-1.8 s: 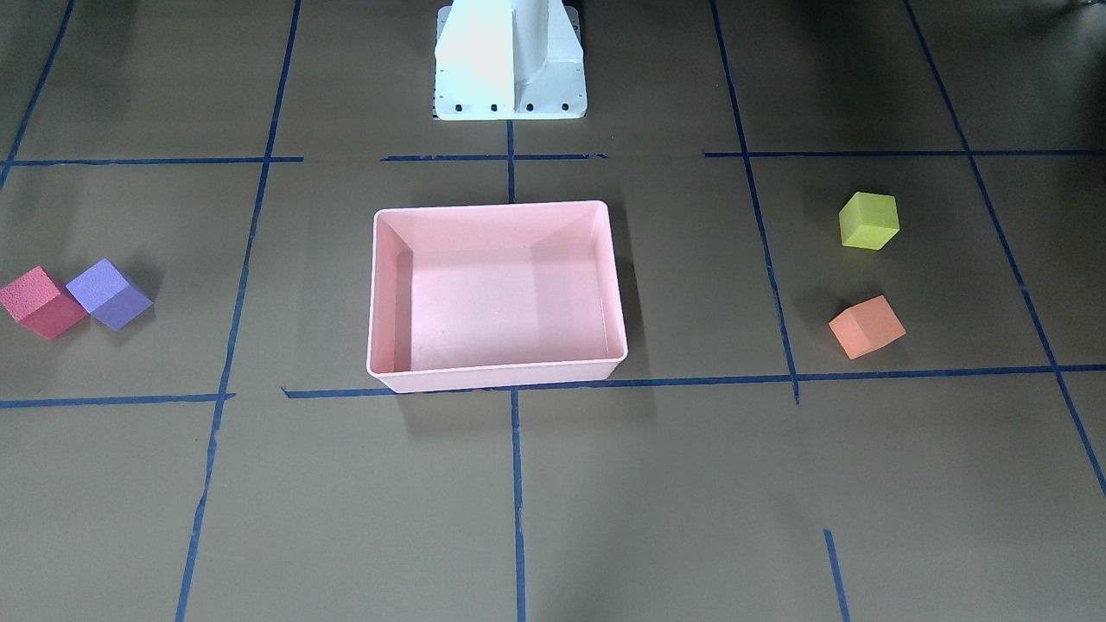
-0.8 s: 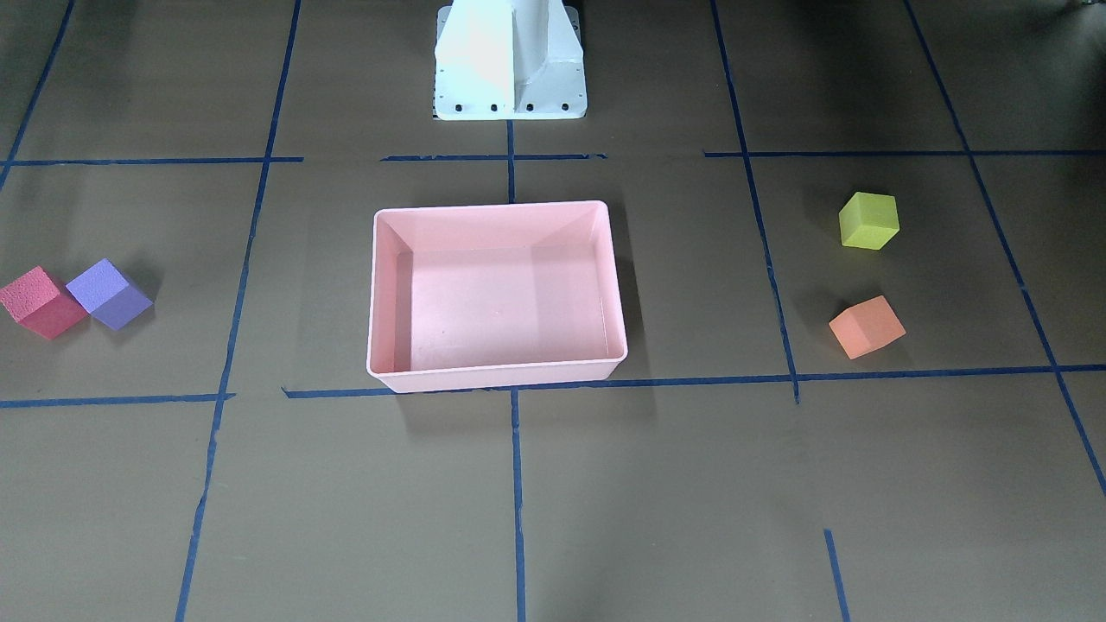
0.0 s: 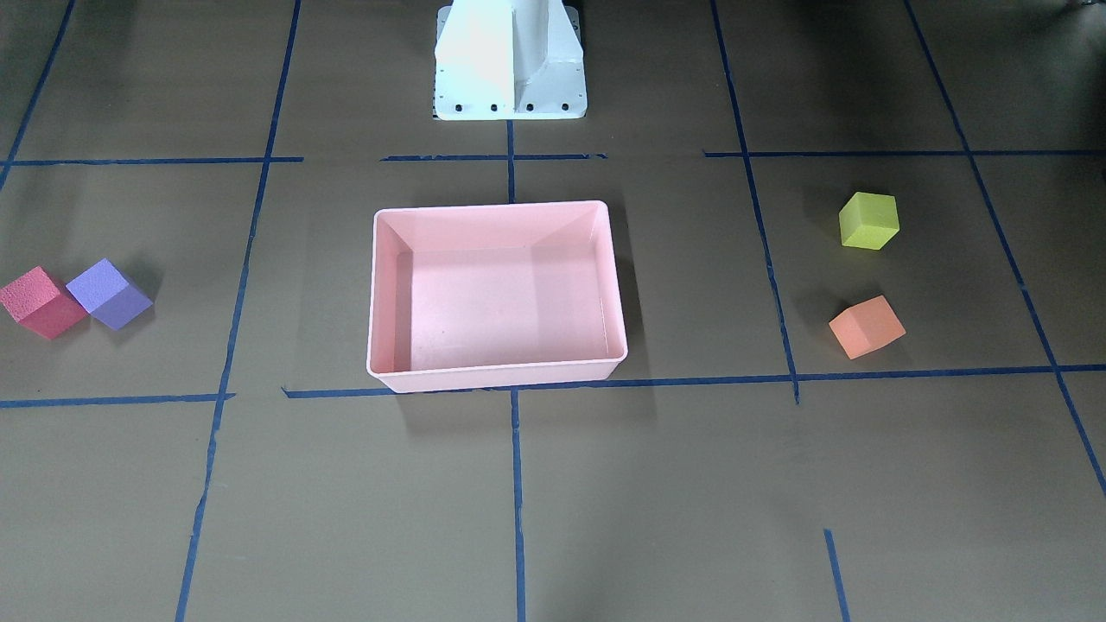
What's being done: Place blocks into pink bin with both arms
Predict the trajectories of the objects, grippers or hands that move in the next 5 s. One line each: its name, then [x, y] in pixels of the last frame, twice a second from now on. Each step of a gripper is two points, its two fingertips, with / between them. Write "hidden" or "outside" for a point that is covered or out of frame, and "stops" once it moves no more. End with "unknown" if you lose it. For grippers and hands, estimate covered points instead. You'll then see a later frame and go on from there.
red block: [43, 302] [43, 302] [43, 302] [43, 302] [43, 302] [60, 297] [116, 279] [172, 262] [245, 250] [363, 253] [454, 265]
robot's left gripper: outside/[1104, 182] outside/[1096, 186] outside/[1087, 183] outside/[1086, 184] outside/[1082, 183] outside/[1082, 184] [1081, 220]/[1025, 205] [970, 244]/[913, 227] [931, 242]/[874, 235] [917, 231]/[863, 227] [900, 228]/[846, 224]
robot's right gripper: outside outside [6, 252]/outside [50, 262]/outside [67, 273]/[10, 313] [64, 284]/[22, 312] [33, 254]/outside [109, 235]/[58, 253] [314, 225]/[266, 236] [438, 233]/[392, 239] [486, 244]/[433, 251]

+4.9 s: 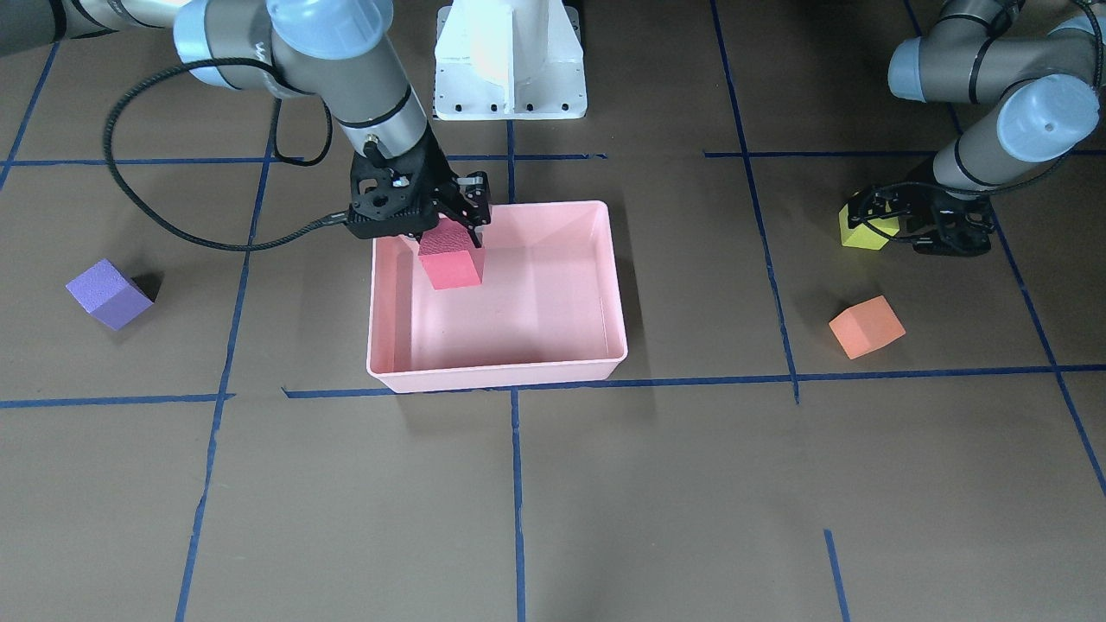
red block: [449, 256] [469, 292] [482, 316] stops
purple block: [109, 294] [109, 294] [109, 294] [109, 294] [109, 294] [109, 294] [109, 294] [109, 293] [110, 292] [111, 290] [155, 302]
yellow block: [869, 219] [869, 219] [848, 221] [781, 227] [714, 233] [650, 249] [594, 289] [553, 318] stops
robot's left gripper: [903, 229]/[849, 225] [897, 229]/[843, 225] [884, 231]/[851, 229] [844, 220]/[813, 216] [728, 242]/[695, 240] [609, 273]/[572, 271] [559, 268]/[520, 265] [567, 266]/[503, 261] [564, 264]/[499, 258] [566, 268]/[501, 261] [631, 313]/[563, 307]
robot's right gripper: [478, 241]/[433, 247] [483, 244]/[418, 253] [355, 275]/[286, 279] [260, 297]/[187, 304] [175, 296]/[98, 308] [132, 284]/[54, 305] [118, 279]/[45, 310] [128, 275]/[64, 312] [135, 288]/[79, 326] [144, 281]/[106, 310] [134, 292]/[100, 316]

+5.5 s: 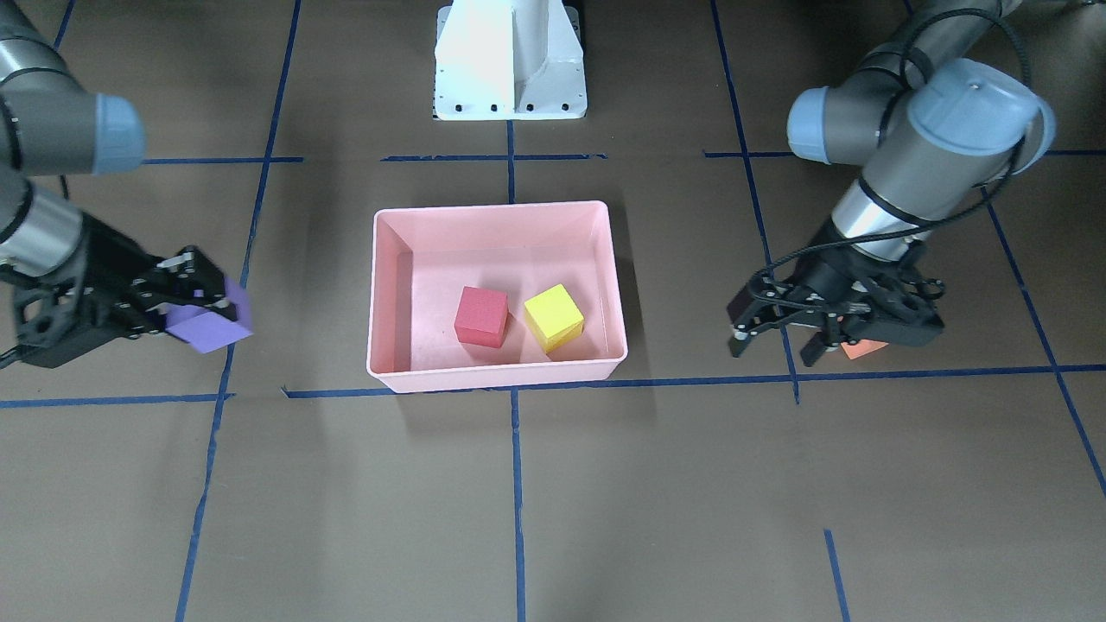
purple block: [207, 314] [342, 287] [429, 271] [413, 281] stops
orange block: [866, 327] [866, 327] [866, 327] [866, 327] [866, 327] [865, 327] [864, 329] [824, 329] [760, 328] [685, 313] [578, 264]
robot's left gripper: [792, 362]/[726, 354] [867, 363]/[801, 352] [926, 367]/[858, 353] [932, 351]/[871, 345] [909, 308]/[860, 316] [880, 301]/[834, 312] [872, 317]/[825, 329] [865, 326]/[831, 336] [831, 336]/[802, 341] [680, 306]/[649, 309] [557, 247]/[521, 247]
robot's right gripper: [230, 315]/[191, 334] [405, 292]/[364, 303] [473, 265]/[431, 275] [459, 246]/[396, 262] [426, 262]/[361, 277] [415, 266]/[349, 280] [409, 267]/[345, 280] [410, 266]/[345, 279] [381, 259]/[316, 272] [292, 266]/[227, 274] [274, 273]/[209, 278]

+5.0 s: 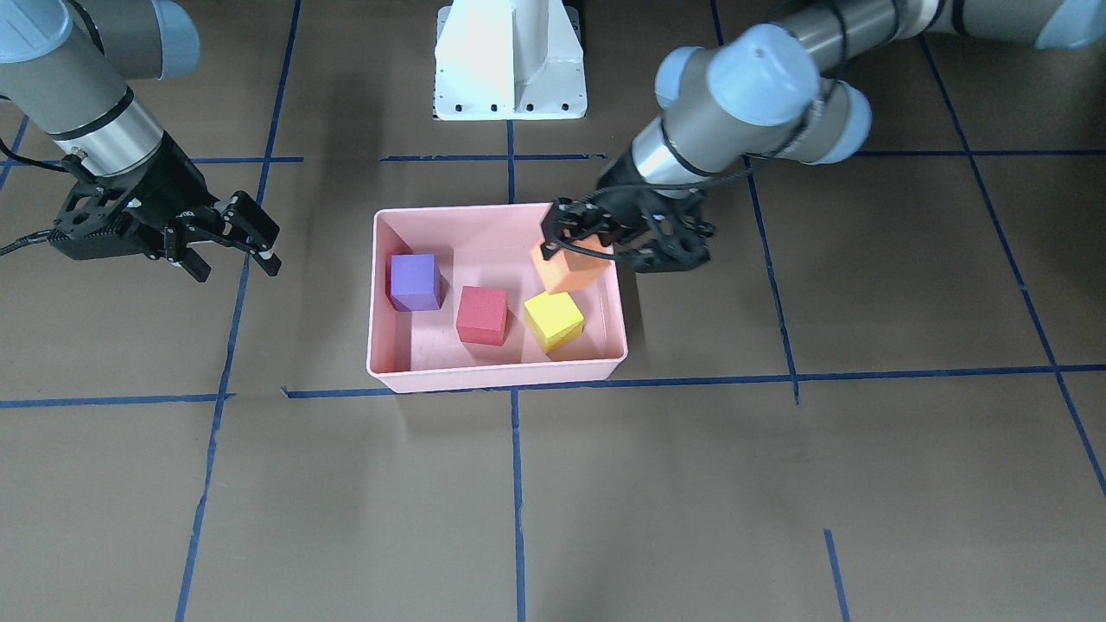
robot's left gripper: [553, 245]/[516, 245] [551, 231]/[493, 228] [633, 267]/[576, 264] [808, 303]/[748, 294] [996, 304]/[927, 290] outside/[1046, 259] outside/[1103, 234] outside outside outside outside
robot's right gripper: [273, 274]/[209, 279] [268, 279]/[203, 283] [204, 288]/[137, 289] [69, 281]/outside outside outside outside outside outside outside outside

